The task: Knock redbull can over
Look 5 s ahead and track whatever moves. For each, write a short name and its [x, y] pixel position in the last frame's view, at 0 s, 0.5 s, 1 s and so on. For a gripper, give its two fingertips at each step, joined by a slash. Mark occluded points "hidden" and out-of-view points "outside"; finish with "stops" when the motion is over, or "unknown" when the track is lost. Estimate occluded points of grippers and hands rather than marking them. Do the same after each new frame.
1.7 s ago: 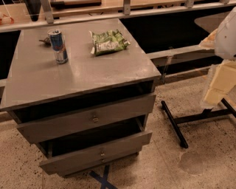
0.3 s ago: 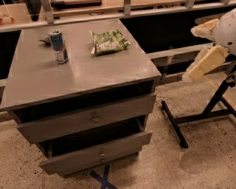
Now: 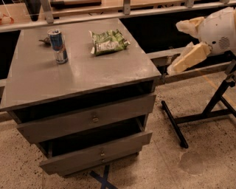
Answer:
robot gripper with yellow fingers: [170, 71]/[177, 26] [148, 65]/[155, 25] [140, 63]/[147, 25] [135, 64]/[142, 26] [124, 65]/[131, 28] [113, 65]/[120, 30] [100, 64]/[108, 31] [88, 61]/[97, 32] [78, 59]/[85, 31] [67, 59]/[74, 31] [61, 60]/[67, 33]

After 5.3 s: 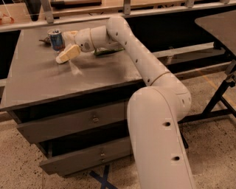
blue and silver Red Bull can: [58, 47] [59, 46] [65, 42] [79, 35] [85, 30] [85, 35] [87, 41] [87, 49] [85, 57] [85, 59] [86, 61]
robot gripper with yellow fingers: [58, 61]/[63, 35] [54, 55]/[61, 37] [60, 48]/[67, 34] [76, 43]/[80, 29] [83, 41]/[83, 26] [86, 45]/[83, 29] [90, 51]/[84, 35] [90, 58]/[83, 42] [89, 65]/[81, 50] [89, 68]/[82, 53] [90, 70]/[82, 54]

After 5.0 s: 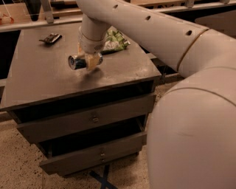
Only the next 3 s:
blue and silver Red Bull can: [86, 61] [84, 62] [78, 65] [77, 64] [78, 65] [78, 65] [79, 66]
robot gripper with yellow fingers: [90, 70]/[82, 54] [92, 72]/[80, 52] [98, 77]/[76, 44] [98, 77]/[75, 42] [98, 77]/[76, 42] [99, 75]/[80, 39] [104, 71]/[91, 31]

